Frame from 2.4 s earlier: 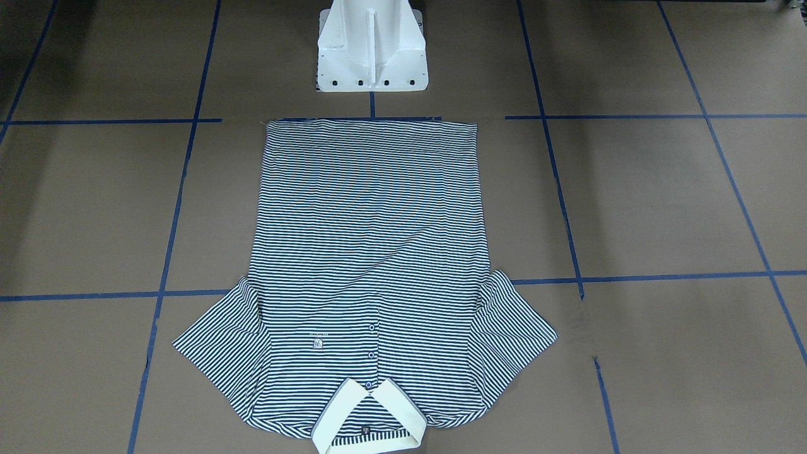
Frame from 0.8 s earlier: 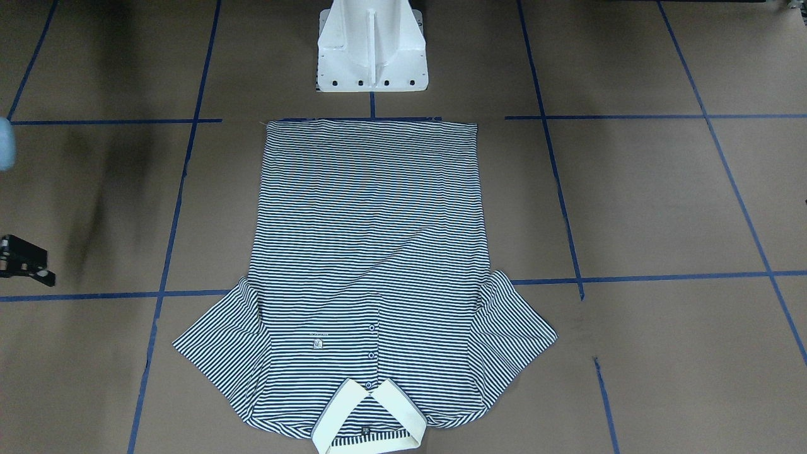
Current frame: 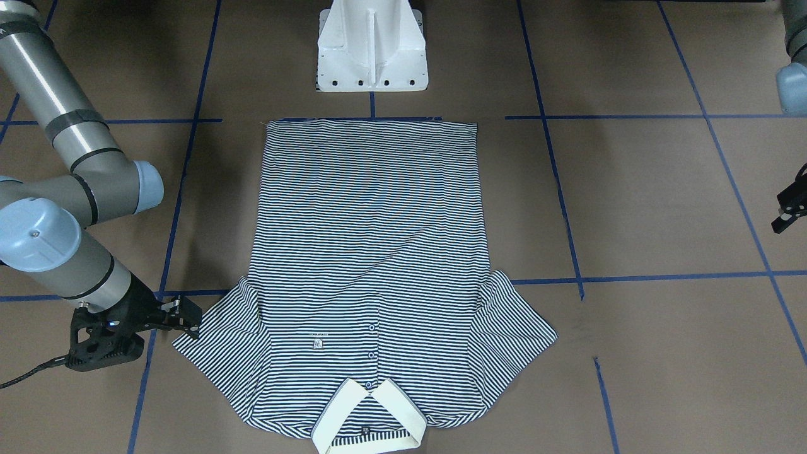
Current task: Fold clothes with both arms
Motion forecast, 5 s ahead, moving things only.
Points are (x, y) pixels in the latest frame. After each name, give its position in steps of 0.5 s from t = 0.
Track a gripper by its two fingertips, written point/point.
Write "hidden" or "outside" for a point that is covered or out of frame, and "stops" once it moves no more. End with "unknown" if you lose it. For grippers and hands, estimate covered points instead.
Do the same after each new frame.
robot's left gripper: outside/(777, 231) outside/(777, 232) outside/(777, 232) outside/(777, 232) outside/(777, 232) outside/(777, 231) outside/(777, 231) outside/(775, 235) (739, 277)/(686, 271) (605, 296)/(560, 302) (571, 318)/(528, 327)
robot's right gripper: (197, 335)/(146, 346) (206, 333)/(157, 343) (206, 334)/(160, 344) (194, 341)/(181, 343) (203, 342)/(201, 343) (257, 326)/(255, 326) (310, 334)/(308, 334) (320, 337)/(303, 342) (319, 305)/(267, 313) (232, 278)/(177, 285) (214, 274)/(159, 282)

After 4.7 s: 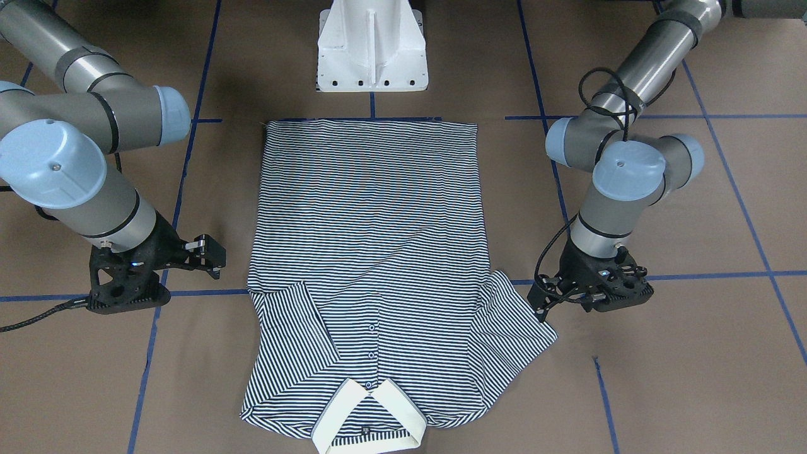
robot's left gripper: (583, 308)/(540, 317) (567, 326)/(525, 334) (564, 334)/(526, 341) (553, 337)/(525, 343) (531, 342)/(531, 342) (486, 344)/(486, 344) (429, 342)/(428, 342) (424, 337)/(396, 346) (456, 283)/(409, 288) (488, 214)/(442, 213) (501, 201)/(455, 200)
robot's right gripper: (218, 274)/(163, 283) (214, 274)/(159, 282) (216, 274)/(161, 282) (216, 274)/(161, 282) (215, 274)/(160, 282) (214, 274)/(159, 282) (214, 274)/(159, 282) (214, 273)/(159, 281) (240, 232)/(189, 236) (280, 156)/(237, 155) (292, 131)/(252, 129)

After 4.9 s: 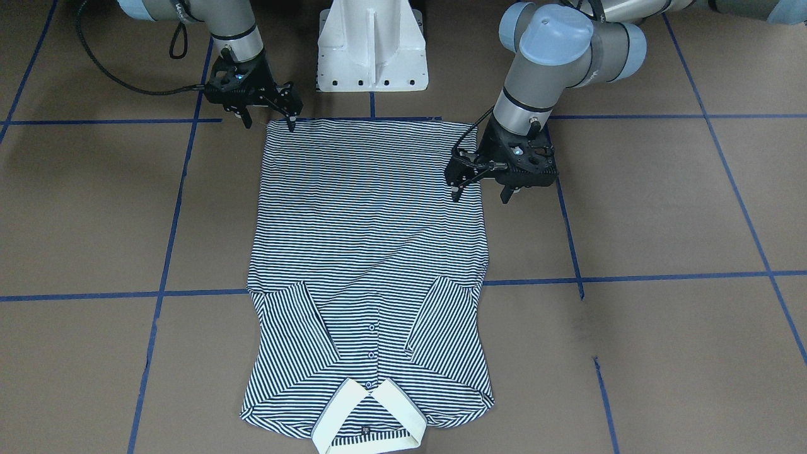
robot's left gripper: (500, 202)/(455, 200) (499, 201)/(454, 199) (497, 200)/(452, 198) (497, 201)/(452, 199) (496, 200)/(451, 198) (497, 200)/(451, 198) (504, 196)/(460, 196) (501, 144)/(464, 151) (482, 120)/(449, 131) (484, 122)/(451, 133) (484, 127)/(454, 137)
robot's right gripper: (292, 130)/(253, 128) (292, 134)/(254, 131) (295, 128)/(257, 125) (289, 129)/(259, 126) (285, 130)/(262, 128) (278, 129)/(275, 128) (280, 125)/(278, 125) stops

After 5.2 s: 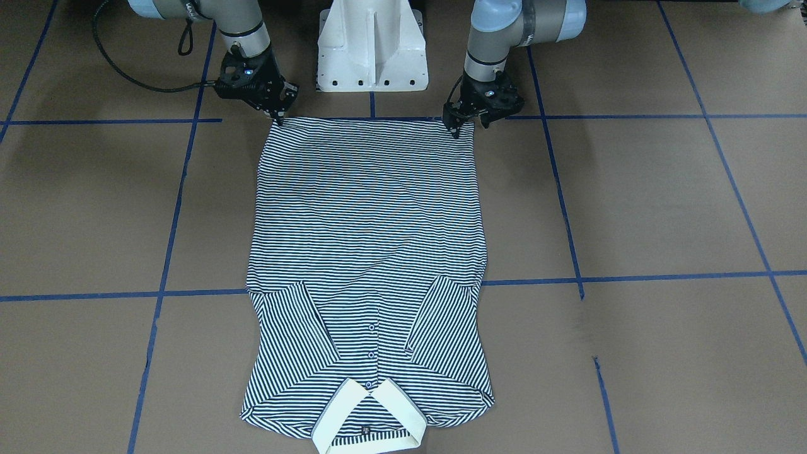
striped polo shirt: (368, 281) (368, 280) (368, 278) (368, 263) (369, 234) (369, 213) (371, 240) (372, 263) (373, 276) (372, 283) (372, 283)
robot's left gripper: (483, 127)/(454, 137) (477, 129)/(457, 136) (466, 131)/(465, 131) (462, 115)/(461, 116) (451, 67)/(450, 67) (448, 49)/(447, 49) (460, 88)/(458, 88) (474, 150)/(473, 150) (494, 223)/(493, 223) (501, 274)/(500, 274) (506, 291)/(505, 291)
robot's right gripper: (281, 124)/(280, 124) (280, 125)/(278, 125) (279, 124)/(278, 124) (272, 113)/(271, 113) (266, 70)/(265, 70) (269, 65)/(267, 65) (277, 128)/(275, 128) (262, 199)/(260, 199) (260, 260)/(258, 260) (250, 314)/(248, 314) (253, 338)/(251, 338)

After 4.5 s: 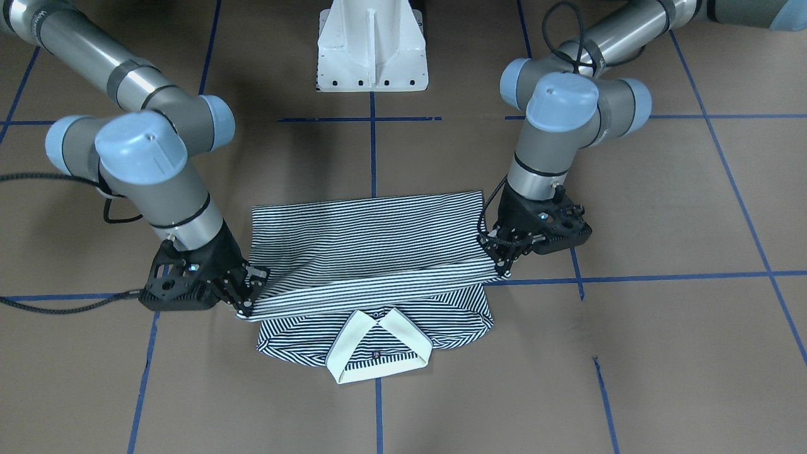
striped polo shirt: (372, 282) (372, 283) (372, 284) (372, 285) (374, 285) (375, 285) (375, 285) (373, 284) (370, 281) (366, 278) (338, 238)
robot's left gripper: (501, 272)/(499, 272) (505, 290)/(504, 290) (503, 308)/(502, 308) (493, 310)/(492, 311) (509, 304)/(478, 312) (510, 293)/(468, 305) (505, 286)/(462, 297) (504, 286)/(460, 296) (504, 285)/(460, 296) (501, 284)/(457, 294) (496, 280)/(452, 289)
robot's right gripper: (250, 311)/(248, 311) (253, 337)/(251, 337) (255, 342)/(254, 342) (262, 340)/(258, 340) (283, 331)/(239, 333) (271, 275)/(226, 276) (276, 234)/(234, 233) (284, 221)/(244, 220) (276, 221)/(259, 221) (262, 214)/(260, 214) (238, 143)/(237, 143)

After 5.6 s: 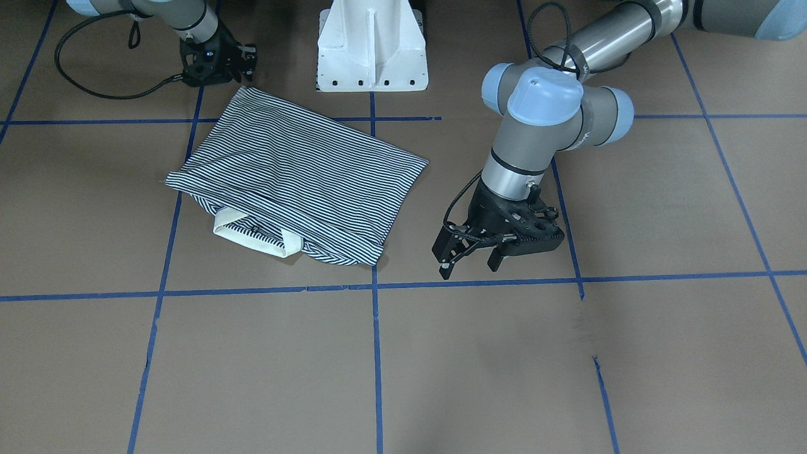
striped polo shirt: (298, 180) (298, 180) (298, 180) (298, 180) (298, 180) (298, 180) (298, 180) (319, 190) (343, 204) (364, 232) (380, 253)
robot's left gripper: (488, 269)/(444, 276) (456, 202)/(416, 211) (431, 160)/(398, 176) (436, 158)/(405, 175) (433, 153)/(404, 169) (428, 158)/(409, 169) (417, 164)/(417, 164) (433, 180)/(433, 180) (463, 225)/(463, 225) (470, 305)/(469, 305) (452, 358)/(451, 358)
robot's right gripper: (252, 79)/(243, 80) (262, 86)/(226, 92) (258, 100)/(218, 108) (258, 101)/(218, 109) (257, 102)/(218, 110) (257, 102)/(217, 110) (257, 102)/(217, 109) (256, 103)/(216, 111) stops

